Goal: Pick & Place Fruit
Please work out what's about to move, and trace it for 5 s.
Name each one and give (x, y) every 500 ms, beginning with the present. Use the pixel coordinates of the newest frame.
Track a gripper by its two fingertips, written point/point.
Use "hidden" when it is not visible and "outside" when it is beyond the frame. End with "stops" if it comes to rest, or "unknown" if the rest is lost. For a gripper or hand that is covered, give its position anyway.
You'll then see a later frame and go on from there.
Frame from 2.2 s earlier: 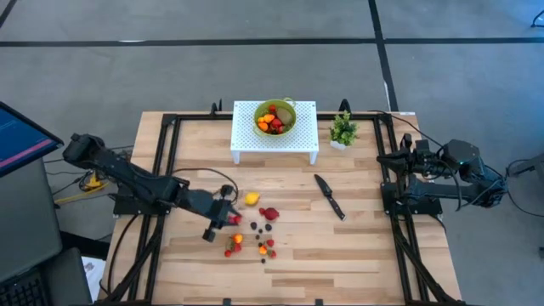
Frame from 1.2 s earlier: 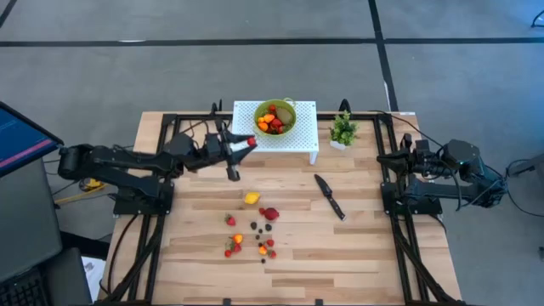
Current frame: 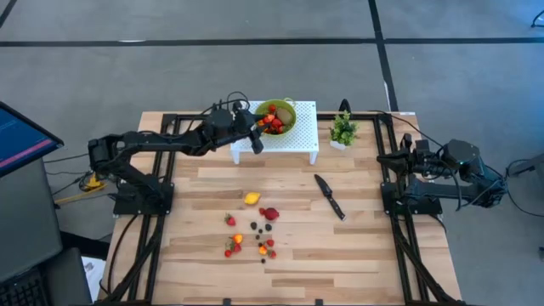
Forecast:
small red fruit: (265, 120) (268, 124) (270, 130) stops
robot's left gripper: (268, 117)/(271, 123) (268, 117)/(272, 123) (269, 125)/(273, 134) (264, 178)/(263, 186) (241, 215)/(236, 223) (236, 214)/(229, 226) (234, 218)/(228, 229) (234, 216)/(229, 226) (234, 218)/(229, 225) (234, 218)/(230, 225) (242, 212)/(239, 219)

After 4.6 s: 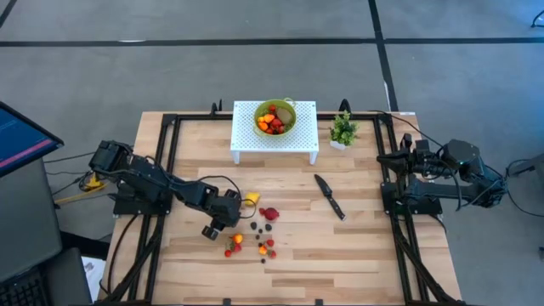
red strawberry: hidden hidden (260, 170) (264, 125) (266, 103) (266, 105) (268, 110) stops
robot's left gripper: (234, 218)/(230, 225) (248, 207)/(245, 215) (269, 163)/(269, 173) (264, 117)/(268, 125) (266, 95)/(271, 101) (267, 99)/(272, 105) (268, 101)/(274, 110) (268, 145)/(269, 157) (252, 198)/(248, 208) (238, 231)/(232, 239) (232, 245)/(227, 252)

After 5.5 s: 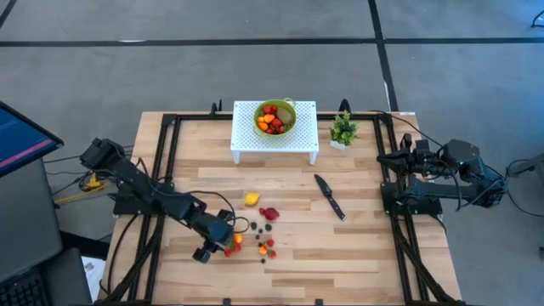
red strawberry: (235, 247) (235, 247) (236, 247) (236, 248) (237, 250) (248, 244) (258, 211) (265, 163) (269, 131) (269, 122) (270, 114)
robot's left gripper: (228, 243)/(224, 251) (229, 243)/(226, 249) (231, 245)/(228, 251) (230, 247)/(229, 249) (231, 248)/(231, 248) (242, 243)/(242, 243) (257, 218)/(257, 218) (261, 161)/(261, 161) (267, 122)/(267, 122) (268, 116)/(268, 116) (267, 115)/(267, 115)

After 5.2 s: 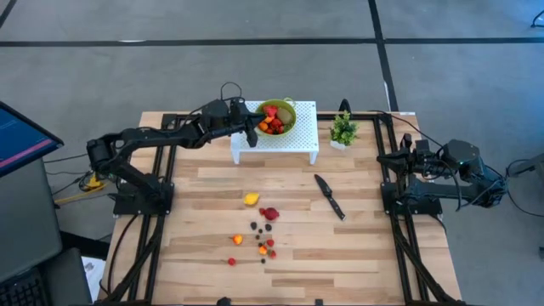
robot's left gripper: (266, 117)/(266, 117) (266, 115)/(268, 119) (268, 129)/(269, 135) (262, 180)/(261, 186) (242, 216)/(238, 224) (237, 228)/(232, 237) (237, 232)/(231, 243) (240, 231)/(232, 244) (242, 233)/(234, 245) stops

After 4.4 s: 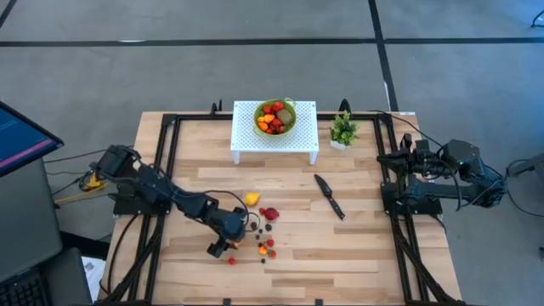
small orange fruit: (237, 239) (236, 239) (235, 237) (248, 202) (260, 159) (265, 123) (265, 116) (265, 118) (268, 126) stops
robot's left gripper: (243, 238)/(237, 248) (241, 236)/(236, 245) (238, 236)/(235, 243) (249, 216)/(246, 223) (265, 150)/(266, 159) (271, 116)/(274, 122) (269, 112)/(272, 118) (268, 110)/(271, 117) (265, 104)/(271, 116) (261, 130)/(264, 144) (254, 177)/(253, 192)

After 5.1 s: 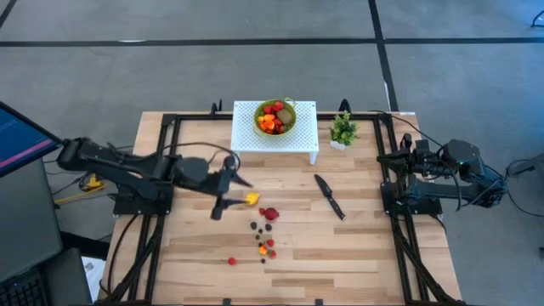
robot's left gripper: (252, 186)/(249, 201) (244, 206)/(240, 219) (230, 225)/(224, 237) (221, 233)/(215, 245) (225, 225)/(221, 238) (221, 238)/(216, 249) (223, 249)/(217, 260) (225, 255)/(219, 266) (232, 254)/(225, 264) stops

